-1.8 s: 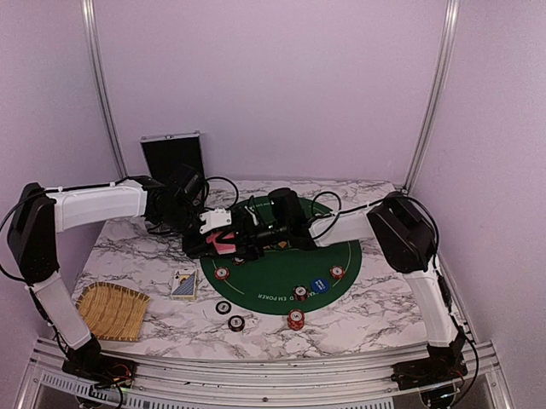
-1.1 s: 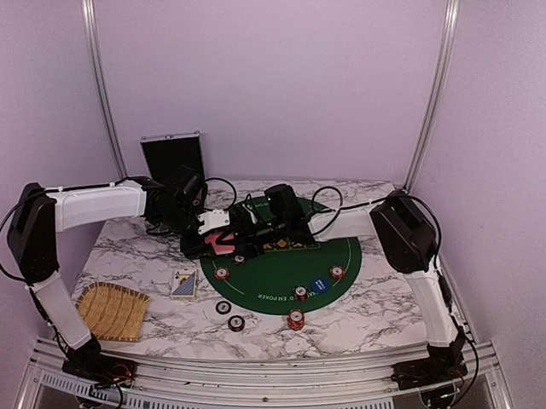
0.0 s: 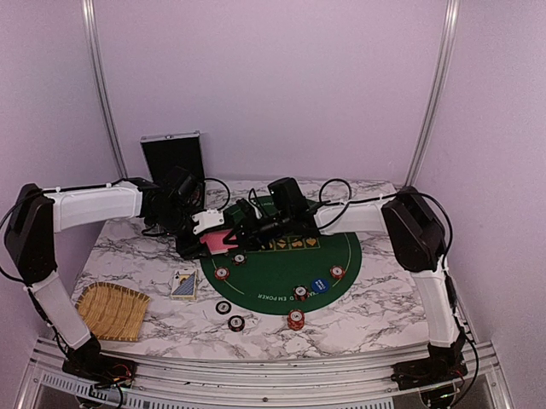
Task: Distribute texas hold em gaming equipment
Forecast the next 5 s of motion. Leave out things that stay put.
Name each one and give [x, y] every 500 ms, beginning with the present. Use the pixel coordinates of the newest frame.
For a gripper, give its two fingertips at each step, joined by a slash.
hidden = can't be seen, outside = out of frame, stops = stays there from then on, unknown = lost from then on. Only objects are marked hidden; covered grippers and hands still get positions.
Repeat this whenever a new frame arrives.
deck of red-backed cards: [216, 242] [212, 242] [207, 244] [202, 241] [200, 240] [200, 240] [202, 239] [208, 235] [214, 237] stops
red-backed playing card: [220, 240] [222, 238] [227, 234] [231, 226] [225, 231] [214, 243] stops
robot's left gripper: [207, 238]/[210, 258] [204, 238]/[207, 258] [197, 240]/[201, 260] [192, 238]/[196, 257] [191, 237]/[195, 256] [191, 237]/[196, 256] [192, 237]/[197, 256] [199, 232]/[204, 252] [205, 231]/[209, 251] [208, 235]/[212, 254] [208, 234]/[212, 254]
robot's right gripper: [225, 242]/[228, 245] [229, 240]/[230, 241] [238, 234]/[238, 234] [249, 211]/[249, 211] [228, 234]/[228, 234] [225, 236]/[233, 243] [239, 222]/[251, 232] [224, 227]/[235, 239] [218, 229]/[227, 243] [211, 230]/[220, 244] [211, 237]/[220, 249]

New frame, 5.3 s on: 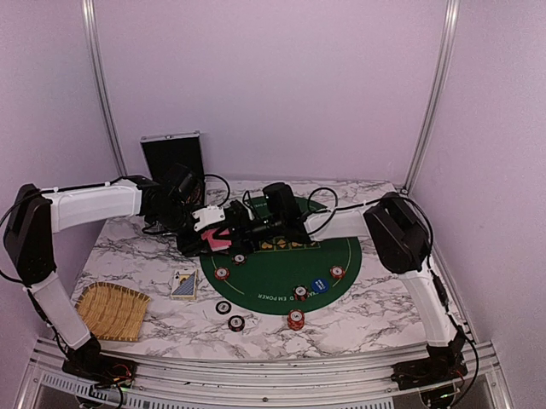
red-backed playing card: [218, 238] [223, 237] [226, 236] [239, 230] [273, 207] [288, 197] [288, 206] [288, 214] hidden hidden [288, 214]
robot's right gripper: [216, 237]/[223, 247] [225, 234]/[230, 241] [234, 230]/[235, 232] [243, 227]/[243, 227] [282, 193]/[282, 193] [294, 201]/[294, 201] [295, 205]/[302, 211] [297, 189]/[312, 198] [266, 228]/[282, 239] [236, 231]/[249, 245] [225, 231]/[236, 246]

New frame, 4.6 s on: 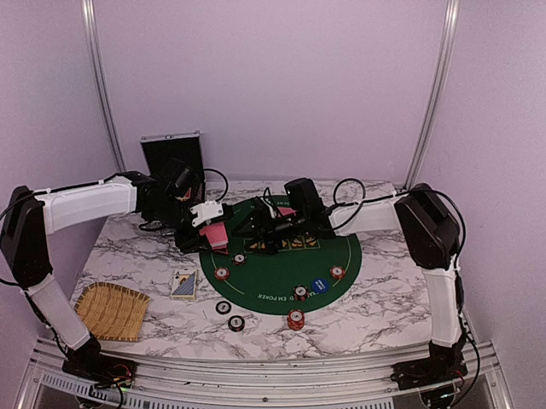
robot's right gripper: [232, 235]/[245, 249] [222, 231]/[232, 246] [205, 232]/[215, 247] [207, 237]/[215, 248] [220, 233]/[226, 241] [228, 231]/[231, 234] [233, 233]/[238, 239] [233, 234]/[238, 240] [230, 228]/[240, 239] [213, 236]/[223, 247] [218, 235]/[226, 245]

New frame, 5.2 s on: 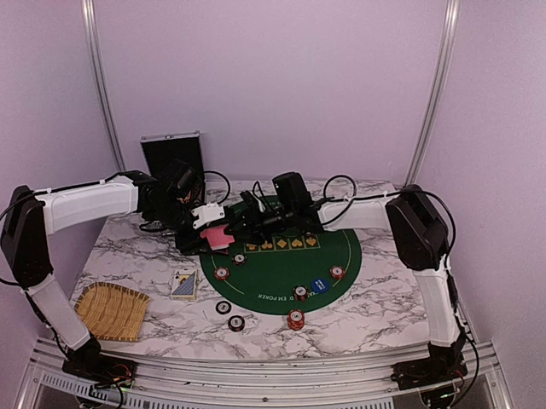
red-backed playing card: [219, 235] [219, 235] [219, 235] [220, 236] [222, 238] [228, 239] [235, 239] [245, 239] [267, 244] [288, 254] [293, 262]
robot's right gripper: [226, 232]/[232, 238] [224, 232]/[235, 243] [212, 239]/[223, 251] [208, 236]/[218, 250] [211, 238]/[220, 249] [222, 237]/[228, 243] [228, 236]/[234, 243] [238, 236]/[238, 236] [264, 238]/[264, 238] [289, 257]/[289, 257] [296, 266]/[303, 268]

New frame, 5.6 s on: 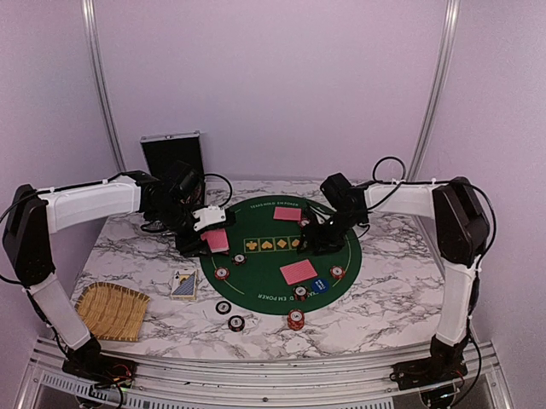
red-backed playing card: [217, 239] [217, 236] [218, 233] [219, 235] [219, 236] [221, 236] [223, 236] [224, 236] [229, 235] [241, 225] [233, 225]
robot's right gripper: [298, 252]/[314, 253] [252, 230]/[269, 240] [230, 233]/[244, 246] [219, 231]/[231, 246] [208, 234]/[220, 249] [214, 236]/[225, 247] [224, 233]/[230, 239] [234, 233]/[236, 235] [242, 232]/[242, 232] [259, 216]/[259, 216] [246, 217]/[246, 217]

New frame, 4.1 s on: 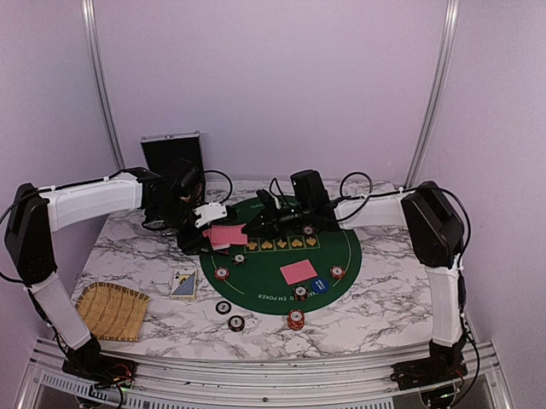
red-backed playing card: [229, 235] [243, 223] [229, 226] [220, 232] [220, 236] [221, 239] [219, 241] stops
robot's right gripper: [244, 231]/[244, 231] [261, 214]/[261, 214] [239, 218]/[239, 218] [229, 232]/[230, 233] [230, 233]/[238, 241] [244, 228]/[258, 240] [234, 220]/[246, 234] [228, 223]/[238, 236] [223, 228]/[232, 241] [210, 226]/[219, 240] [214, 232]/[222, 243]

